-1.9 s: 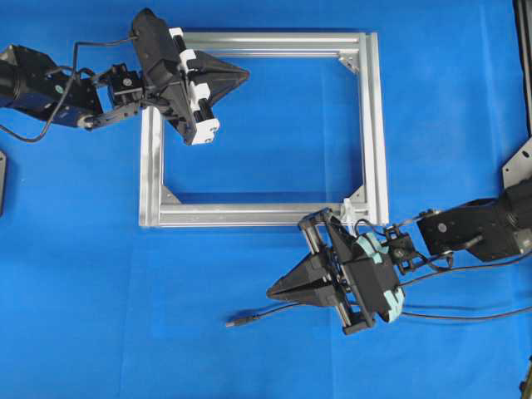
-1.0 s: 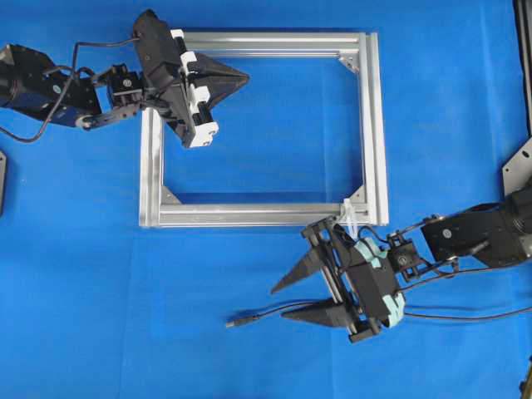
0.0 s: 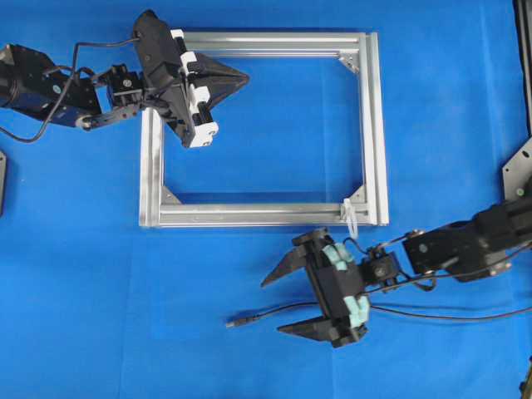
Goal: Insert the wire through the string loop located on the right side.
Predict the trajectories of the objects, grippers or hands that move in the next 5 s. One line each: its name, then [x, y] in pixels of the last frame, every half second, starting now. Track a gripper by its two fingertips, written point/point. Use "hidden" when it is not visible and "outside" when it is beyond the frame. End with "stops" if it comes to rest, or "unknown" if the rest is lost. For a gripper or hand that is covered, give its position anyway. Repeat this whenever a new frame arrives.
black wire with plug: [377, 308] [377, 305] [376, 301] [376, 299] [378, 297] [379, 296] [379, 295] [380, 295] [399, 280] [429, 257] [442, 242]
robot's right gripper: [278, 335]/[262, 285] [271, 329]/[259, 283] [265, 304]/[265, 302] [264, 304]/[264, 302] [274, 301]/[273, 300] [274, 301]/[274, 299] [274, 301]/[273, 299] [274, 301]/[273, 299] [301, 290]/[300, 289] [377, 262]/[377, 261] [419, 249]/[418, 248]

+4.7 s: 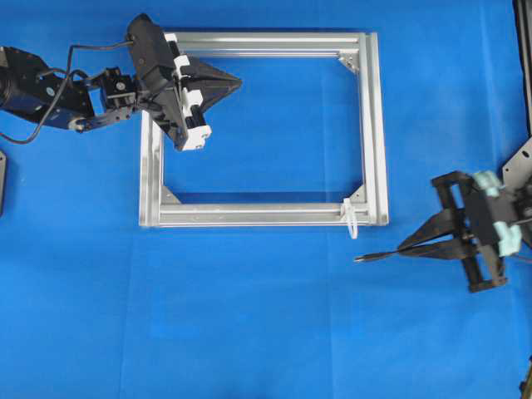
black wire with plug: [441, 248] [443, 237] [444, 227] [446, 219] [446, 219] [446, 219] [444, 219] [435, 222] [423, 225] stops
robot's left gripper: [233, 87]/[234, 90] [233, 87]/[234, 90] [233, 87]/[234, 90] [233, 87]/[234, 90] [233, 87]/[234, 90] [232, 87]/[233, 90] [233, 87]/[234, 90] [233, 87]/[234, 90] [232, 87]/[234, 90] [236, 101]/[237, 105] [243, 195]/[243, 199]
robot's right gripper: [403, 254]/[403, 252] [418, 247]/[417, 245] [409, 215]/[409, 214] [409, 215]/[409, 214] [409, 215]/[409, 214] [409, 215]/[409, 214] [407, 216]/[407, 214] [383, 217]/[383, 215] [355, 221]/[355, 220] stops

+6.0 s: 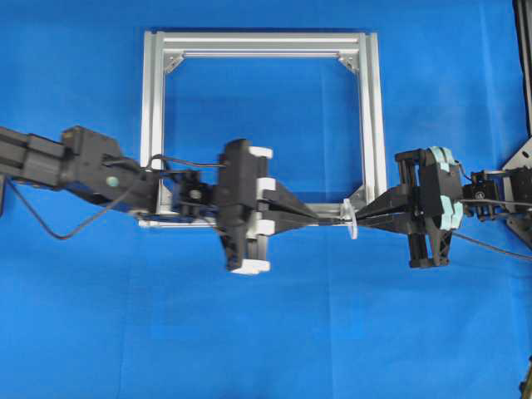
robot's left gripper: [307, 222]/[306, 226] [332, 226]/[331, 230] [334, 199]/[332, 258] [328, 203]/[326, 259] [325, 202]/[324, 256] [324, 202]/[323, 256] [323, 202]/[322, 256] [323, 203]/[322, 255] [329, 218]/[329, 226] stops
robot's right gripper: [355, 222]/[355, 220] [355, 222]/[355, 220] [355, 221]/[355, 220] [355, 221]/[355, 220] [355, 221]/[355, 220] [355, 221]/[355, 220] [355, 221]/[355, 220] [355, 222]/[355, 220] [355, 220]/[355, 219] [357, 223]/[356, 219] [361, 250]/[358, 196]

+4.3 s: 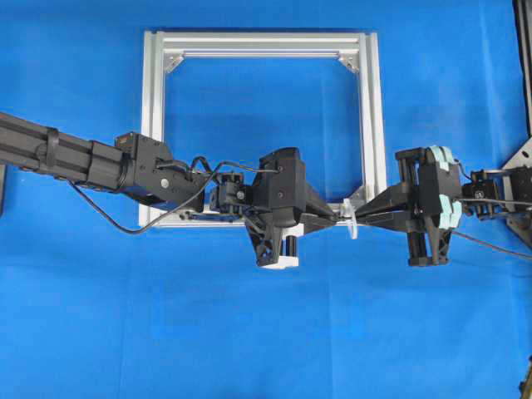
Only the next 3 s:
black wire with plug: [421, 224] [421, 219] [418, 230] [386, 234] [345, 227] [329, 224] [340, 221]
robot's left gripper: [328, 218]/[328, 226] [328, 216]/[328, 224] [320, 226]/[320, 234] [256, 216]/[256, 225] [171, 204]/[170, 212] [135, 204]/[135, 213] [139, 187]/[133, 233]
robot's right gripper: [356, 221]/[355, 220] [360, 244]/[357, 201] [361, 250]/[358, 196] stops

